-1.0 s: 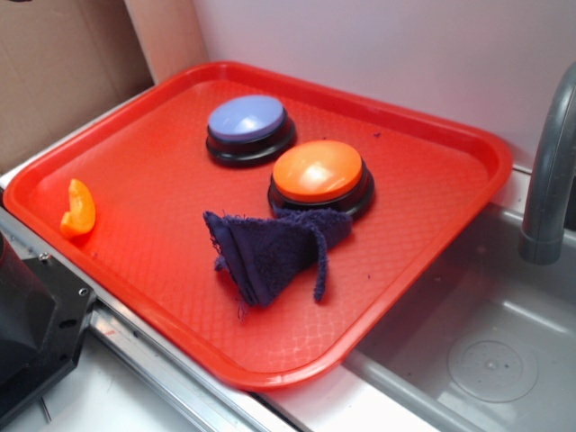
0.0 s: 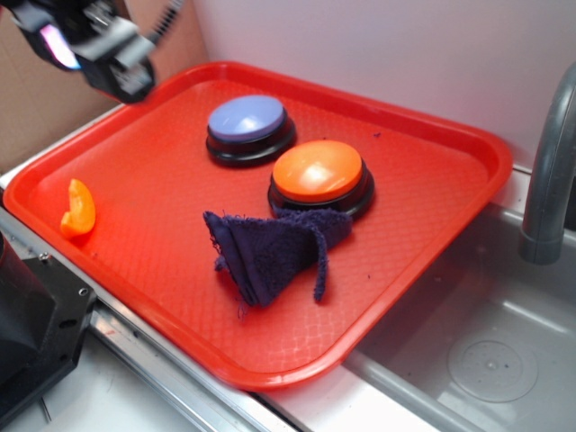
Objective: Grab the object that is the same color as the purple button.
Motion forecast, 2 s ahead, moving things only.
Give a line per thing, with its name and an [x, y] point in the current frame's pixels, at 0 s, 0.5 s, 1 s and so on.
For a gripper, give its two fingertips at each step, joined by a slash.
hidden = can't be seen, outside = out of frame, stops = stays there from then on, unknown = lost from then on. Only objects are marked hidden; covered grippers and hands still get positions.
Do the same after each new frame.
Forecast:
dark purple cloth: [272, 252] [272, 252] [272, 252] [266, 247] [230, 200]
black robot gripper: [68, 67]/[123, 97] [162, 167]/[223, 198] [224, 242]/[284, 269] [241, 255]/[278, 272] [220, 216]/[237, 225]

